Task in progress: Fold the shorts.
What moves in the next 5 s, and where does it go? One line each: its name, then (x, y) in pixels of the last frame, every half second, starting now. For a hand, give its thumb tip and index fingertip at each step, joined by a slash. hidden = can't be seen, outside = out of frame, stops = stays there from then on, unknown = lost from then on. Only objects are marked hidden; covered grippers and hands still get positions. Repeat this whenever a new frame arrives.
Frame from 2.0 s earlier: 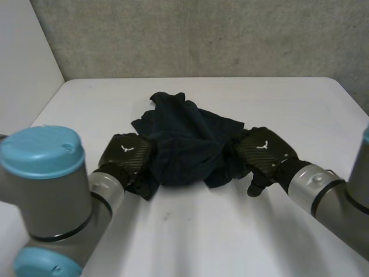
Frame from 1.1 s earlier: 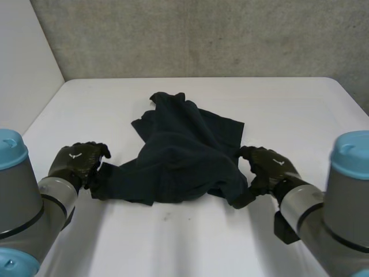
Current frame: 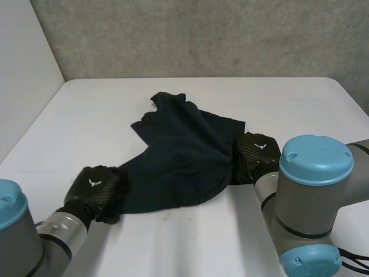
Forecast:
dark shorts: (183, 159) (181, 154) (178, 140) (200, 154) (193, 76) (180, 84) (188, 139) (190, 142) (191, 143) (192, 145) (192, 146)
left robot hand: (116, 219)/(126, 182) (110, 201)/(120, 166) (89, 135)/(103, 102) (99, 103)/(112, 79) (102, 47)/(111, 24) (107, 110)/(113, 81) (117, 181)/(125, 151) (117, 192)/(126, 161) (118, 195)/(128, 164) (114, 194)/(127, 164) (111, 194)/(125, 164)
right robot hand: (239, 176)/(235, 154) (240, 172)/(233, 148) (247, 124)/(234, 96) (254, 107)/(242, 88) (252, 48)/(243, 22) (247, 107)/(235, 80) (249, 179)/(234, 152) (253, 188)/(239, 159) (254, 194)/(241, 163) (259, 196)/(248, 163) (262, 200)/(252, 165)

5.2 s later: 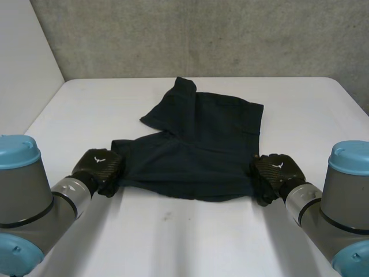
dark shorts: (191, 147) (187, 162) (187, 174) (187, 187) (187, 199) (182, 197) (182, 197) (182, 196) (180, 191) stops
left robot hand: (110, 194)/(123, 163) (106, 224)/(119, 194) (114, 208)/(127, 181) (121, 192)/(135, 168) (129, 177)/(142, 155) (110, 184)/(120, 160) (105, 178)/(116, 141) (121, 270)/(131, 236) (116, 209)/(130, 170) (128, 213)/(143, 173) (132, 262)/(146, 229)
right robot hand: (262, 203)/(252, 167) (283, 194)/(262, 162) (282, 204)/(262, 172) (281, 214)/(261, 182) (280, 224)/(260, 192) (279, 222)/(255, 190) (279, 218)/(260, 185) (272, 206)/(257, 179) (272, 186)/(255, 156) (265, 176)/(249, 150) (270, 184)/(252, 155)

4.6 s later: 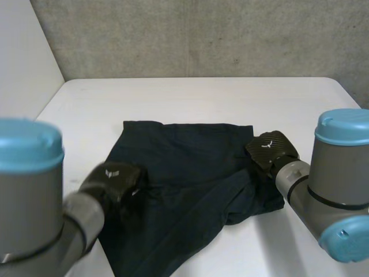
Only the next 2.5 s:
dark shorts: (180, 188) (180, 189) (178, 175) (182, 158) (187, 147) (186, 148)
left robot hand: (131, 218)/(146, 178) (133, 273)/(146, 242) (121, 184)/(131, 161) (126, 123)/(133, 104) (134, 118)/(143, 90) (122, 126)/(135, 86)
right robot hand: (263, 175)/(247, 150) (272, 186)/(254, 156) (262, 162)/(245, 135) (248, 140)/(234, 117) (245, 128)/(235, 98) (261, 127)/(251, 80)

